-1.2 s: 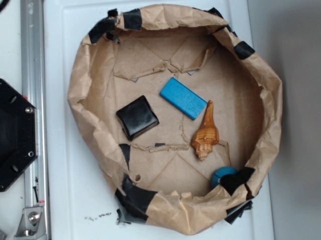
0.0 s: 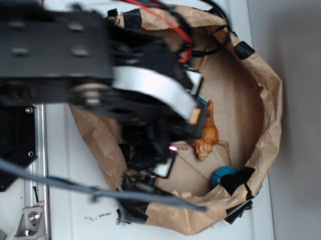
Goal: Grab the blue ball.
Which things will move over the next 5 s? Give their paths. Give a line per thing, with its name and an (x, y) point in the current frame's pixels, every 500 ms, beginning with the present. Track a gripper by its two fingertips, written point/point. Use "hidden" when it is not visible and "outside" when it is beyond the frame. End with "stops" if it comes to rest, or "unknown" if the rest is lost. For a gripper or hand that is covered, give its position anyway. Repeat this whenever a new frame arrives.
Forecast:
blue ball: (225, 180) (225, 180) hidden hidden hidden hidden (212, 176) (212, 178) (211, 179) (218, 167) (230, 144)
robot's right gripper: (184, 84)/(167, 139) (221, 101)/(199, 146) (231, 146)/(203, 185) (236, 157)/(214, 186) (221, 135)/(209, 155) (191, 93)/(188, 111) (211, 107)/(200, 137) (231, 129)/(199, 166) (230, 170)/(191, 195) (222, 167)/(197, 186) (231, 131)/(210, 155)

